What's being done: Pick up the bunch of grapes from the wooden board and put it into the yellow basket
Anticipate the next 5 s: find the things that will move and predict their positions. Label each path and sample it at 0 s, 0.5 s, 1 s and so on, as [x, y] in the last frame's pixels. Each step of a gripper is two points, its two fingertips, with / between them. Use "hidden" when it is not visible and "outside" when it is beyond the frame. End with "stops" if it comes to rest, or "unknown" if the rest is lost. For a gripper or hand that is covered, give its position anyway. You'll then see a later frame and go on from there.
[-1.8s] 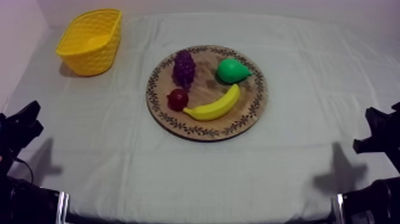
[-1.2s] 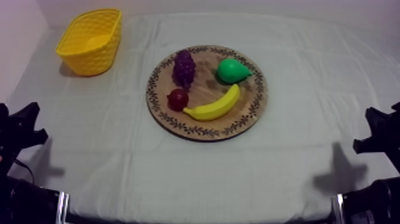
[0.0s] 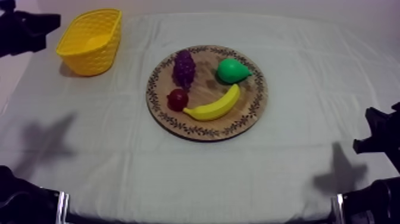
robot's left gripper: [57, 31]/[57, 31] [94, 13]/[94, 13] [138, 3]/[138, 3] [175, 17]/[175, 17] [196, 24]/[197, 24] [181, 26]/[183, 26] [168, 31]/[187, 31] [150, 36]/[194, 34] [154, 46]/[196, 47] [162, 61]/[201, 63] [166, 69]/[203, 72]

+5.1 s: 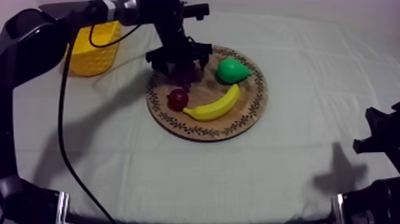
purple grape bunch: [184, 68] [183, 69] [184, 67] [174, 56] [136, 54] [79, 57] [76, 36] [86, 24] [92, 26] [95, 33] [101, 37]
robot's left gripper: [166, 72]/[202, 74] [170, 74]/[196, 75] [175, 72]/[196, 74] [171, 58]/[193, 61] [129, 54]/[152, 56] [75, 62]/[96, 59] [71, 44]/[91, 40] [81, 28]/[100, 23] [89, 33]/[106, 29] [90, 38]/[108, 34] [81, 37]/[109, 31]

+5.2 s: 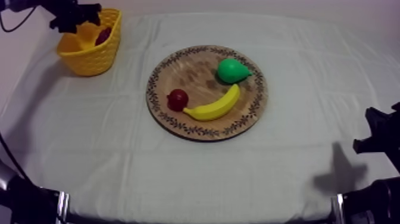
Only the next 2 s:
robot's left gripper: [77, 34]/[103, 29] [66, 37]/[71, 36] [44, 80]/[44, 80] [52, 116]/[52, 116] [47, 119]/[47, 119]

